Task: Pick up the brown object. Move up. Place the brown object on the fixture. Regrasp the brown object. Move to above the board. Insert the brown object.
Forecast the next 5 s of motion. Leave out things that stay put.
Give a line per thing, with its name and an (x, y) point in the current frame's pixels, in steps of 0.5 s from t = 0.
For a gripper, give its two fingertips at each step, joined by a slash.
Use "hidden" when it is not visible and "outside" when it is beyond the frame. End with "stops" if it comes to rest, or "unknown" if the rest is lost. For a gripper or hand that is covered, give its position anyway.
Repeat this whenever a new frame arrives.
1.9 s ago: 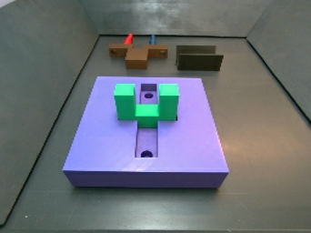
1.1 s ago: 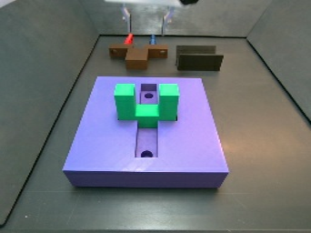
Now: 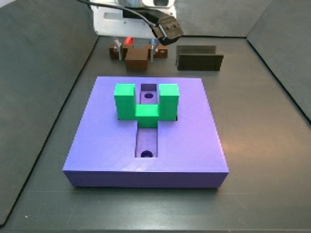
brown T-shaped block: (138, 55) (138, 55) (138, 55) (136, 54) (136, 53) (135, 51) (134, 48) (132, 36) (145, 34) (161, 32) (173, 28)
gripper: (150, 60)/(122, 59) (151, 61)/(123, 59) (149, 64)/(122, 63) (141, 64)/(128, 63) (141, 62)/(128, 61) (139, 62)/(127, 61) (139, 57)/(126, 56) (138, 45)/(124, 45) (150, 41)/(136, 40) (168, 35)/(153, 35) (182, 29)/(166, 28)

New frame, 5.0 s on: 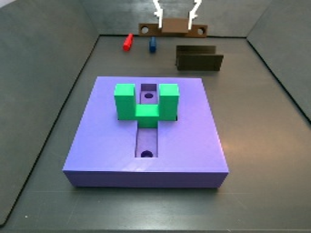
brown T-shaped block: (173, 28) (183, 24) (193, 31) (202, 38) (201, 47) (198, 50) stops
gripper: (182, 29)/(166, 28) (194, 20)/(178, 20) (204, 22)/(189, 24) (215, 32)/(200, 34) (210, 42)/(195, 43) (219, 40)/(187, 43) (224, 28)/(190, 31) (226, 29)/(193, 30) (223, 29)/(192, 29) (222, 28)/(189, 31) (224, 35)/(190, 37)

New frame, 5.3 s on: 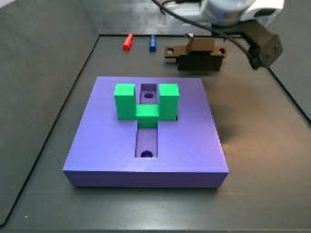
brown T-shaped block: (197, 50) (197, 50) (197, 50) (199, 49) (200, 49) (201, 48) (199, 49) (201, 42) (202, 38) hidden hidden
gripper: (223, 38)/(190, 40) (221, 40)/(189, 42) (221, 42)/(190, 44) (220, 44)/(189, 46) (218, 47)/(188, 49) (211, 46)/(197, 47) (208, 45)/(195, 46) (210, 46)/(196, 47) (217, 13)/(202, 15) outside outside

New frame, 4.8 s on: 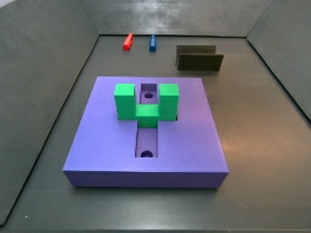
brown T-shaped block: hidden hidden hidden (153, 1) (153, 9) (153, 25) (150, 44) (150, 59) (144, 72) (145, 86) (147, 101)
gripper: outside outside outside outside outside outside (154, 19)/(142, 11) (149, 36)/(146, 27) (141, 51)/(143, 41) (146, 63)/(147, 52) (147, 77)/(147, 65)

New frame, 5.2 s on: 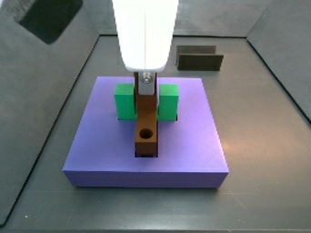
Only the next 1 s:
brown T-shaped block: (146, 107) (145, 109) (146, 117)
gripper: (146, 84)/(147, 71) (144, 88)/(145, 75) (147, 97)/(148, 84)

